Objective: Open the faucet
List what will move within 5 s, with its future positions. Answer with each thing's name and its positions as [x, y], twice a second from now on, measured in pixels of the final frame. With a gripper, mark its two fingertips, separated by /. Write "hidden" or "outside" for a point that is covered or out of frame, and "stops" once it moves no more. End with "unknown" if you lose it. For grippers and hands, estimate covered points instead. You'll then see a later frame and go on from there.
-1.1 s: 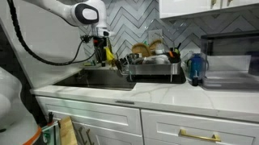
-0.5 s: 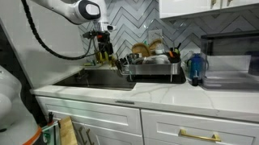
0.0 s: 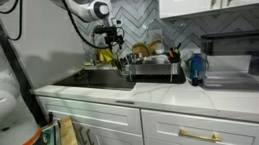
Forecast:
gripper: [121, 49]/[112, 50] [123, 50]/[113, 51] [123, 50]/[114, 50] [123, 52]/[114, 52] [124, 55]/[115, 55] [126, 54]/[117, 54] [126, 54]/[118, 54] [127, 51]/[118, 52] [124, 52]/[116, 52] [125, 54]/[116, 54] [125, 54]/[117, 54]

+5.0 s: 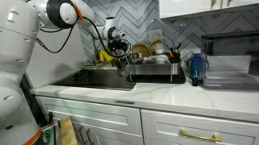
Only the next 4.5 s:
gripper: [125, 54]/[117, 54] [126, 54]/[117, 55] [126, 54]/[118, 55] [126, 54]/[118, 55] [126, 54]/[118, 55] [126, 53]/[118, 54] [127, 46]/[119, 47] [121, 41]/[112, 43] [118, 42]/[108, 43] [110, 45]/[99, 45]

